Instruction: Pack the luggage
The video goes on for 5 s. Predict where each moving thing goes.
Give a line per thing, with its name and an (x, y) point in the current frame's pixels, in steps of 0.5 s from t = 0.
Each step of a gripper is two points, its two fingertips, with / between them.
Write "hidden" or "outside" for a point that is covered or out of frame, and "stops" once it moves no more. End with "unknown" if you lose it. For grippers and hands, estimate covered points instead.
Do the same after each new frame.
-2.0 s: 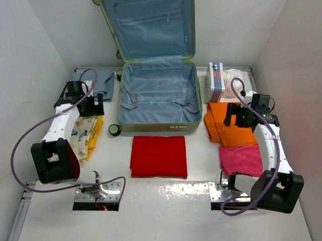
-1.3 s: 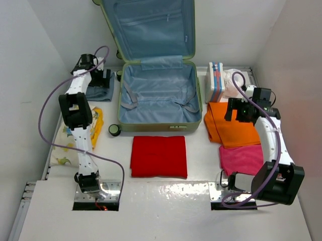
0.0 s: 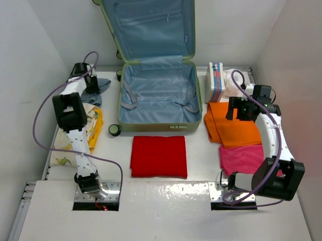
folded blue-grey garment: (91, 90) (94, 87) (126, 89) (138, 89) (149, 90) stops
cream and yellow dinosaur-print garment: (75, 139) (75, 139) (75, 139) (75, 139) (75, 139) (75, 139) (75, 139) (75, 139) (75, 139) (74, 137) (98, 126)
robot's left gripper: (99, 93)/(99, 93) (85, 67)/(85, 67) (136, 86)/(137, 86) (154, 88)/(154, 88) (166, 85)/(167, 85) (157, 80)/(169, 82) (96, 59)/(112, 59) (85, 135)/(101, 135) (83, 139)/(99, 138) (88, 136)/(88, 136) (90, 99)/(91, 99)
robot's right gripper: (227, 116)/(243, 117) (225, 117)/(241, 118) (225, 120)/(240, 120) (226, 124)/(241, 125) (226, 129)/(241, 130) (225, 129)/(241, 130) (221, 123)/(236, 122) (213, 123)/(227, 121) (214, 122)/(229, 120) stops

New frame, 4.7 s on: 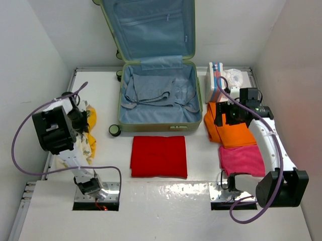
cream and yellow dinosaur-print garment: (73, 136) (112, 120) (151, 105) (159, 107) stops
folded orange garment: (234, 124) (234, 124) (234, 124) (234, 124) (234, 124) (234, 124) (235, 124) (237, 121) (238, 119) (224, 112) (204, 101)
robot's left gripper: (89, 134)/(89, 134) (105, 81)/(106, 82) (156, 106)/(156, 107) (162, 118)/(163, 118) (156, 101)/(166, 112) (129, 91)/(143, 98) (115, 94)/(131, 99) (108, 95)/(125, 100) (108, 96)/(124, 100) (105, 98)/(121, 100) (104, 100)/(119, 102)
robot's right gripper: (215, 122)/(229, 120) (215, 121)/(229, 119) (220, 122)/(234, 120) (222, 126)/(237, 123) (215, 116)/(229, 112) (217, 121)/(235, 118) (208, 129)/(224, 129) (215, 124)/(226, 125) (223, 124)/(223, 124) (212, 106)/(212, 106) (191, 86)/(192, 86)

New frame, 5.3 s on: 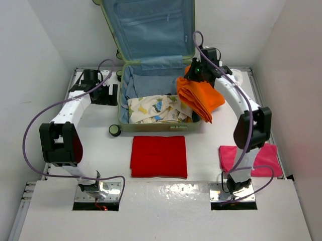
folded orange garment: (200, 95) (171, 94) (145, 93) stops
white plastic bag bundle: (231, 83) (231, 83) (231, 83) (231, 83) (231, 83) (231, 83) (231, 83) (230, 84) (233, 86) (239, 75) (192, 57)
robot's left gripper: (102, 103)/(117, 104) (97, 106)/(113, 107) (95, 109)/(111, 107) (111, 90)/(122, 91) (130, 83)/(140, 84) (144, 81)/(156, 83) (141, 61)/(155, 66) (126, 67)/(142, 74) (121, 70)/(137, 77) (114, 78)/(130, 83) (106, 88)/(123, 89)
robot's right gripper: (185, 76)/(186, 77) (150, 76)/(151, 76) (123, 97)/(127, 94) (148, 74)/(156, 73) (188, 77)/(195, 77) (210, 89)/(221, 90) (223, 88)/(235, 89) (224, 76)/(234, 75) (228, 83)/(233, 83) (237, 78)/(239, 78) (187, 57)/(189, 56)

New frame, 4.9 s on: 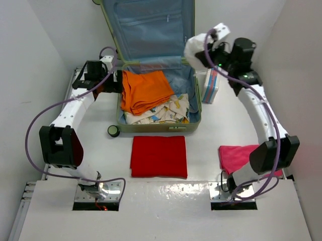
white plastic bag bundle: (198, 52) (174, 74) (181, 79) stops
robot's left gripper: (107, 87)/(123, 88) (97, 90)/(114, 90) (93, 95)/(109, 93) (97, 99)/(112, 96) (95, 101)/(112, 99) (115, 128)/(127, 129) (120, 156)/(132, 151) (118, 162)/(131, 155) (127, 160)/(138, 156) (140, 157)/(145, 156) (146, 160)/(146, 160)
robot's right gripper: (198, 53)/(200, 52) (167, 76)/(169, 75) (179, 79)/(181, 77) (176, 84)/(182, 79) (175, 79)/(184, 73) (192, 132)/(200, 130) (194, 158)/(202, 160) (185, 155)/(194, 157) (181, 152)/(190, 154) (177, 147)/(184, 150) (178, 157)/(178, 157)

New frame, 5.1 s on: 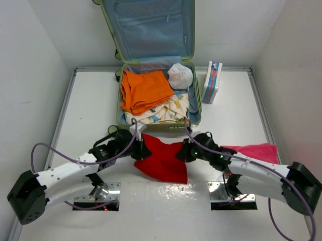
folded red garment: (163, 159) (168, 108) (166, 96) (166, 105) stops
folded pink towel: (250, 160) (250, 160) (250, 160) (250, 160) (250, 160) (250, 160) (246, 152) (241, 142) (240, 140) (240, 139) (229, 126)
robot's left gripper: (152, 154)/(152, 154) (156, 109)/(156, 109) (149, 91)/(149, 91) (152, 109)/(160, 110) (140, 78)/(155, 84) (143, 89)/(157, 97) (133, 88)/(149, 95) (132, 87)/(147, 94) (133, 89)/(148, 95) (128, 87)/(143, 92) (124, 84)/(139, 88)
robot's right gripper: (176, 156)/(176, 156) (182, 100)/(182, 100) (185, 87)/(185, 87) (186, 99)/(190, 100) (212, 87)/(220, 86) (235, 153)/(235, 153) (232, 146)/(233, 146) (221, 113)/(227, 112) (220, 126)/(231, 121) (219, 126)/(225, 122) (224, 118)/(225, 118)

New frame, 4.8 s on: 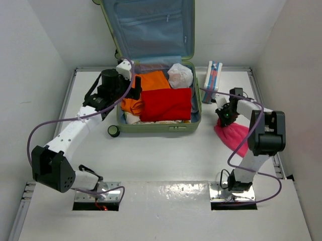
folded pink towel: (240, 139) (209, 103) (182, 107) (173, 110) (170, 109) (168, 108) stops
white case with blue and red stripes: (212, 82) (212, 82) (212, 82) (212, 82) (212, 82) (212, 82) (212, 82) (212, 82) (212, 82) (212, 83) (220, 84)
robot's left gripper: (126, 84)/(142, 89) (121, 84)/(136, 88) (110, 80)/(126, 83) (107, 84)/(124, 88) (111, 85)/(127, 88) (108, 83)/(125, 86) (105, 80)/(123, 81) (101, 79)/(120, 79) (100, 82)/(119, 81) stops
robot's right gripper: (223, 125)/(223, 125) (209, 90)/(209, 90) (162, 101)/(162, 100) (150, 111)/(151, 107) (154, 105)/(154, 105) (142, 111)/(144, 108) (177, 67)/(191, 63) (201, 64)/(218, 68) (210, 70)/(225, 76) (207, 79)/(222, 83) (217, 80)/(226, 84)

